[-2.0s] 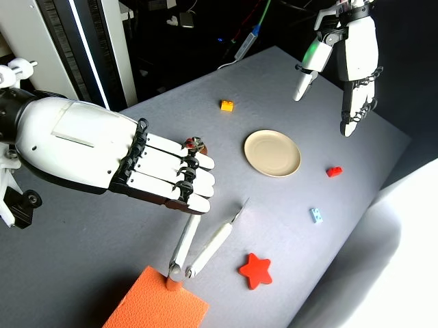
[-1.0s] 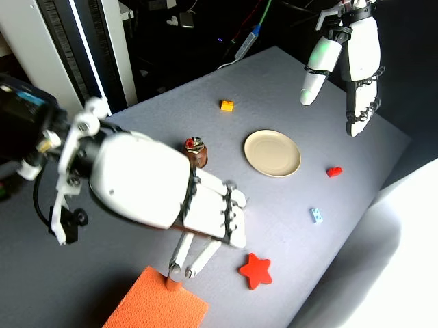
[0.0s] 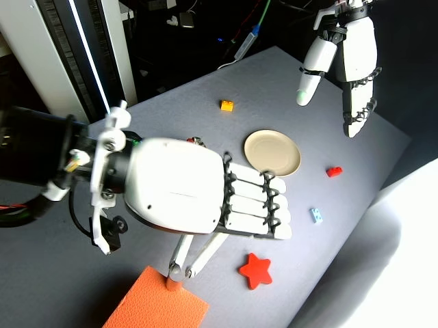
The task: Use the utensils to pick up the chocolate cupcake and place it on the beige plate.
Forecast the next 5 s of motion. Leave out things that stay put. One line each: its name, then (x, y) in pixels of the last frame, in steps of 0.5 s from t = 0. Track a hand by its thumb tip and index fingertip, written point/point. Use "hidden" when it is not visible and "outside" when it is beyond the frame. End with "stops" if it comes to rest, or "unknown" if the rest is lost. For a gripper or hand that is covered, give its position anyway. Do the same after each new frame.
left robot hand: (212, 186)/(283, 187) (210, 202)/(280, 202) (209, 217)/(276, 217) (210, 213)/(276, 213) (211, 208)/(277, 208) (216, 208)/(284, 213) (196, 210)/(251, 212) (192, 224)/(251, 226) (187, 230)/(244, 233) stops
right robot hand: (301, 104)/(350, 136) (300, 103)/(348, 135) (298, 102)/(345, 134) (297, 102)/(343, 134) (295, 102)/(342, 134) stops

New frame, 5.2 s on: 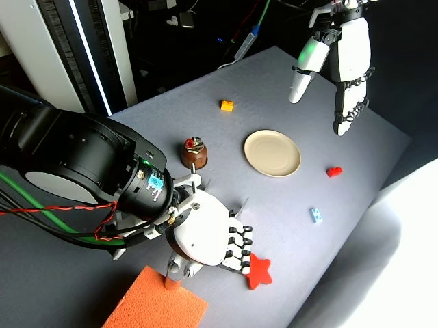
white-handled metal tongs: (202, 234) (202, 234) (201, 234) (198, 235) (194, 237) (193, 238) (195, 235) (198, 228) (198, 214) (198, 207) (195, 209)
orange textured block: (156, 307) (156, 307) (153, 307) (149, 307) (146, 307) stops
left robot hand: (189, 232)/(246, 236) (190, 232)/(244, 236) (190, 231)/(233, 230) (188, 231)/(224, 227) (186, 232)/(218, 228) (185, 233)/(216, 230) (188, 229)/(218, 226) (192, 221)/(222, 216) (189, 209)/(219, 200) (187, 204)/(217, 194) (184, 205)/(215, 193)

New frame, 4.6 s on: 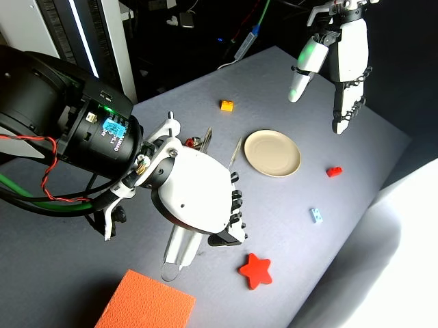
white-handled metal tongs: (198, 206) (195, 210) (192, 214) (191, 205) (188, 197) (182, 194) (181, 192) (186, 195) (192, 197) (201, 194) (203, 187)
left robot hand: (187, 203)/(217, 193) (183, 205)/(215, 193) (180, 207)/(213, 193) (175, 201)/(210, 185) (169, 197)/(205, 179) (163, 197)/(199, 177) (163, 197)/(198, 175) (170, 202)/(203, 177) (178, 205)/(210, 179) (187, 204)/(218, 176) (190, 197)/(221, 171)

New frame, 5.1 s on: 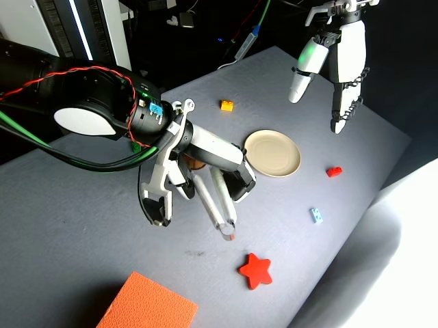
chocolate cupcake: (194, 154) (194, 154) (194, 154) (194, 154) (194, 154) (195, 155) (195, 155) (196, 156) (198, 156) (200, 154) (203, 151)
white-handled metal tongs: (204, 186) (205, 184) (206, 183) (206, 187) (207, 189) (210, 189) (210, 190) (211, 190) (212, 191) (213, 189) (214, 187)
left robot hand: (190, 196)/(222, 169) (191, 195)/(222, 169) (192, 193)/(223, 168) (192, 198)/(223, 172) (193, 200)/(223, 173) (196, 201)/(225, 174) (197, 201)/(226, 174) (198, 202)/(226, 174) (199, 202)/(225, 174) (199, 200)/(225, 172) (200, 197)/(226, 169)

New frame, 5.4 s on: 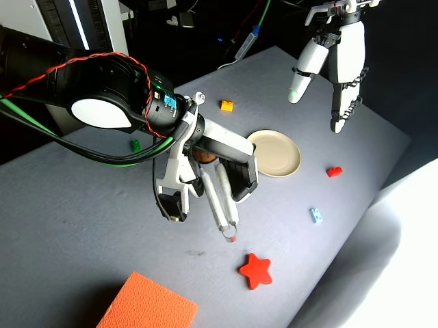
chocolate cupcake: (205, 148) (231, 150) (257, 153) (272, 150) stops
white-handled metal tongs: (214, 184) (238, 190) (261, 195) (279, 188) (279, 186) (279, 186) (279, 186) stops
left robot hand: (200, 194)/(227, 167) (223, 196)/(251, 174) (247, 198)/(276, 180) (266, 191)/(291, 174) (266, 190)/(290, 173) (266, 189)/(290, 172) (266, 190)/(291, 173) (267, 190)/(293, 174) (268, 189)/(295, 174) stops

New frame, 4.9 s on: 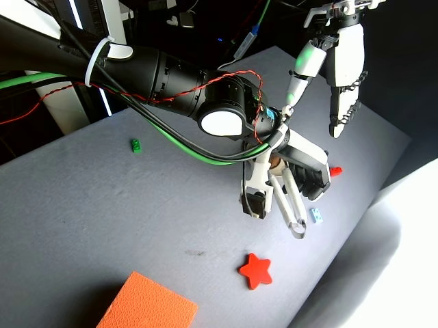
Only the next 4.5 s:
white-handled metal tongs: (282, 185) (282, 184) (283, 183) (282, 184) (282, 185) (282, 185) (281, 182) (278, 186) (263, 190) (228, 188)
left robot hand: (268, 189)/(297, 174) (268, 188)/(298, 174) (269, 187)/(298, 173) (269, 187)/(298, 174) (268, 187)/(298, 175) (267, 186)/(298, 175) (265, 184)/(297, 173) (261, 190)/(295, 174) (243, 195)/(280, 177) (209, 196)/(245, 174)

